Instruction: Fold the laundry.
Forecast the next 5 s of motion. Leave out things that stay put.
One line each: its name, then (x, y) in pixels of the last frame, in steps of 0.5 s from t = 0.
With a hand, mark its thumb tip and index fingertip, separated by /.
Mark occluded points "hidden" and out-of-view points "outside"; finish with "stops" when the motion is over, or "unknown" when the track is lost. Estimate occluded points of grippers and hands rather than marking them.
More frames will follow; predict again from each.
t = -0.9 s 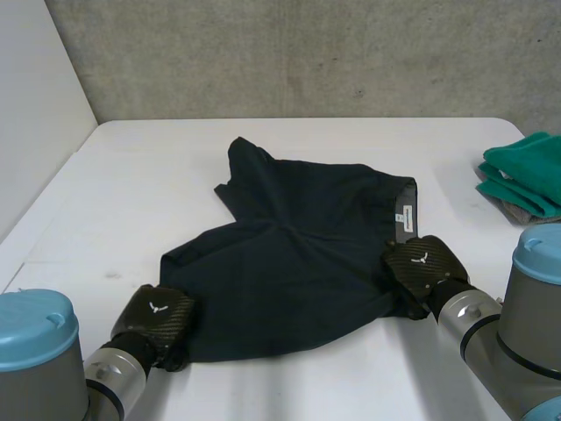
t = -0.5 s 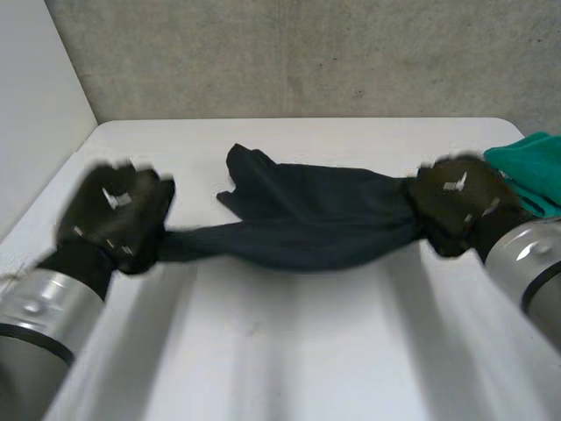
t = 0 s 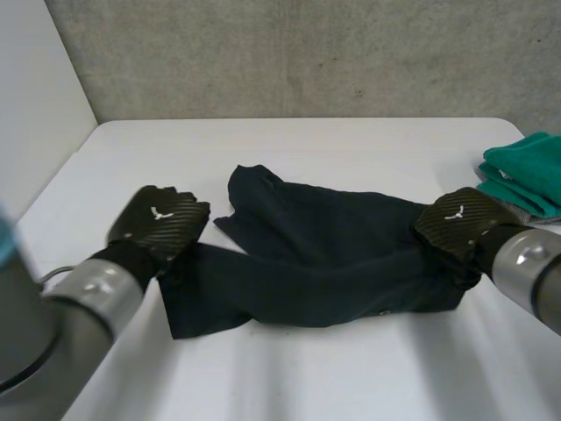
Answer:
dark navy shorts: (312, 259) (321, 224) (330, 221) (340, 222) (380, 235) (377, 238) (362, 238) (351, 242) (345, 241) (344, 239) (344, 236)
left robot hand: (180, 260)/(203, 223) (230, 168)/(240, 134) (252, 172)/(271, 117) (248, 197)/(277, 128) (240, 208)/(264, 125) (279, 210)/(301, 132) (346, 205)/(369, 147) (327, 233)/(341, 193) (305, 226)/(334, 154) (297, 237)/(350, 130) (293, 253)/(352, 144)
right robot hand: (441, 263)/(418, 232) (427, 200)/(413, 172) (439, 197)/(427, 153) (433, 270)/(421, 211) (468, 215)/(456, 183) (439, 202)/(424, 163) (422, 224)/(411, 158) (402, 253)/(390, 192) (403, 251)/(387, 181) (370, 293)/(355, 214) (354, 286)/(338, 207)

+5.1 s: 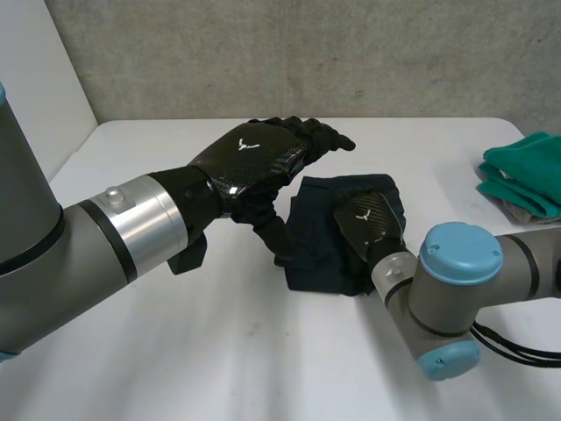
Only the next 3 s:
dark navy shorts: (344, 235) (386, 220) (441, 199) (496, 178) (533, 166) (545, 165) hidden
left robot hand: (292, 255)/(352, 146) (292, 255)/(352, 146) (293, 259)/(354, 151) (295, 263)/(356, 156) (295, 264)/(356, 158) (293, 259)/(354, 151) (291, 256)/(352, 146)
right robot hand: (353, 281)/(337, 202) (415, 248)/(400, 186) outside outside outside outside outside

